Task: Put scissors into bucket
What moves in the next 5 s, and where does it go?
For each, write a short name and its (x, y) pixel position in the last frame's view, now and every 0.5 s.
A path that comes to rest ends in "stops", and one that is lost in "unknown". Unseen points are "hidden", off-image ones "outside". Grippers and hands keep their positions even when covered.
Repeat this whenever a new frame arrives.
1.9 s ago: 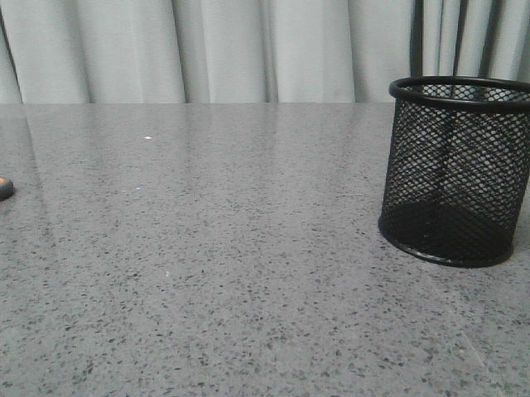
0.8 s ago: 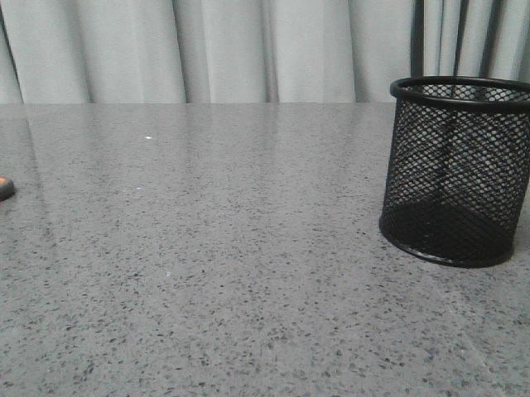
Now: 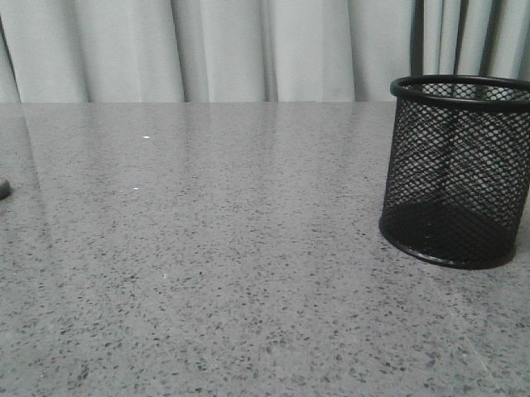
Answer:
gray and orange scissors: (5, 189) (5, 189) (5, 189) (5, 189) (5, 189) (5, 189) (5, 189) (6, 188) (13, 165) (28, 66) (37, 7)

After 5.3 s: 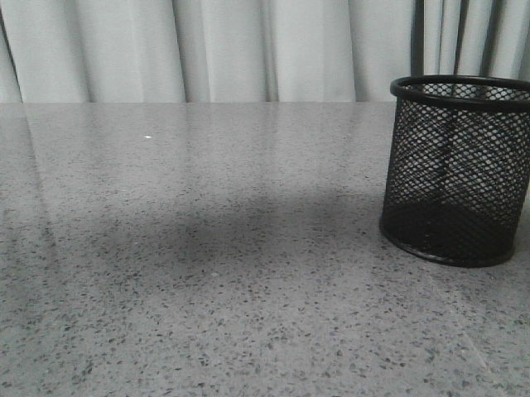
gray and orange scissors: hidden hidden hidden hidden hidden (490, 106) (487, 120) (484, 135) stops

